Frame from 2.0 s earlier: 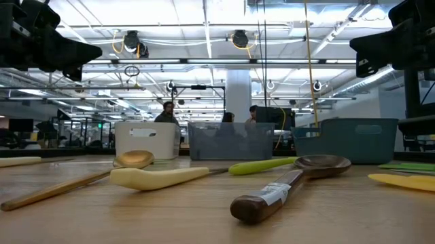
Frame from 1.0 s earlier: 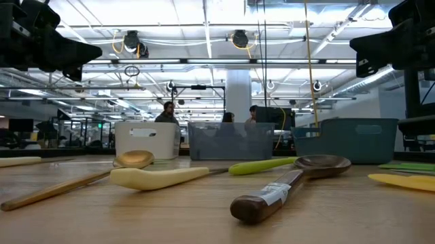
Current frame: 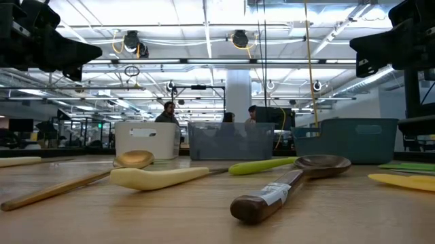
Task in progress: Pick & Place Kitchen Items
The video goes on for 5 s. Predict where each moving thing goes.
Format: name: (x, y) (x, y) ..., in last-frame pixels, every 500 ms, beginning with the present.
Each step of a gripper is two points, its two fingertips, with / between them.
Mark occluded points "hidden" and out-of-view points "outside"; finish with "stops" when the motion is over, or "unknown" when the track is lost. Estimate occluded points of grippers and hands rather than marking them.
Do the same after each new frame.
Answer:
robot's left gripper: (100, 53)/(99, 51) (100, 53)/(99, 51) (99, 43)/(97, 42) (103, 49)/(101, 47) (108, 56)/(107, 53) (110, 42)/(107, 33) (128, 53)/(127, 46) (140, 101)/(142, 96) (146, 132)/(148, 129) (148, 152)/(150, 150) (144, 167)/(145, 169)
robot's right gripper: (354, 50)/(353, 51) (354, 50)/(353, 51) (354, 50)/(353, 51) (354, 50)/(353, 51) (354, 50)/(353, 51) (354, 50)/(353, 51) (354, 50)/(353, 51) (354, 50)/(353, 50) (350, 43)/(349, 44) (337, 56)/(337, 56) (338, 58)/(336, 60)

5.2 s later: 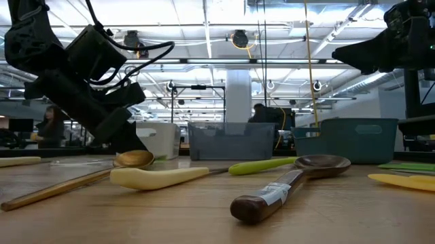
green spatula with clear handle: (109, 161) (116, 133) (134, 96) (141, 107) (141, 127) hidden hidden hidden hidden hidden hidden
robot's left gripper: (142, 169)/(143, 171) (156, 136)/(156, 136) (160, 86)/(161, 85) (166, 111)/(168, 111) (163, 142)/(165, 142) (161, 143)/(168, 142) (172, 110)/(178, 106) (155, 97)/(158, 92) (96, 104)/(86, 98) outside outside

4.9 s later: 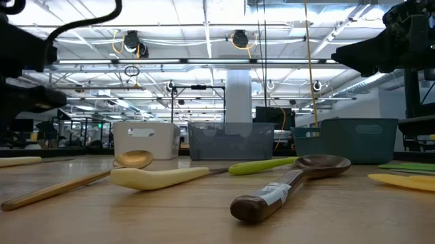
orange spatula with clear handle: hidden hidden hidden hidden hidden (118, 106) (109, 135) (148, 129) (141, 118) (140, 127) (148, 132)
robot's left gripper: outside outside outside outside outside (42, 153)/(42, 153) (101, 123)/(101, 123) (134, 102)/(134, 102) (145, 96)/(145, 96) (152, 132)/(152, 132) (155, 142)/(151, 144)

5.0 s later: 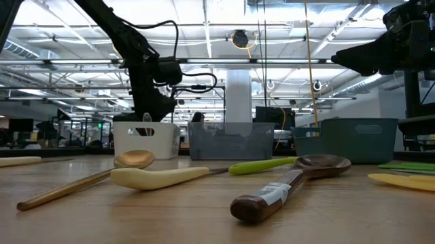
robot's left gripper: (156, 142)/(150, 144) (161, 99)/(157, 103) (157, 96)/(152, 96) (155, 114)/(150, 118) (148, 116)/(144, 120) (133, 90)/(132, 88) (47, 102)/(61, 98) outside outside outside outside

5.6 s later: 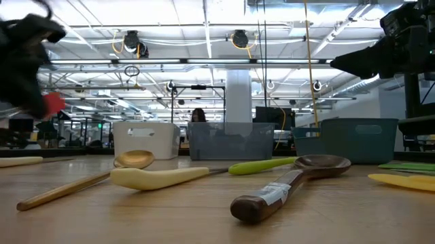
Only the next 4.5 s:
red spatula with clear handle: (20, 110) (91, 95) (144, 91) (142, 122) (135, 125) hidden hidden hidden hidden hidden
white plastic bin: (146, 141) (146, 141) (147, 141) (150, 141) (151, 141) (151, 141) (151, 141) (148, 137) (151, 141) (155, 141)
robot's left gripper: (43, 115)/(44, 114) (119, 80)/(120, 79) (157, 87)/(157, 86) (156, 123)/(157, 121) (149, 133)/(154, 128) (164, 113)/(168, 107) (143, 125)/(148, 122) (124, 136)/(128, 136) (131, 133)/(132, 133) (144, 126)/(144, 126)

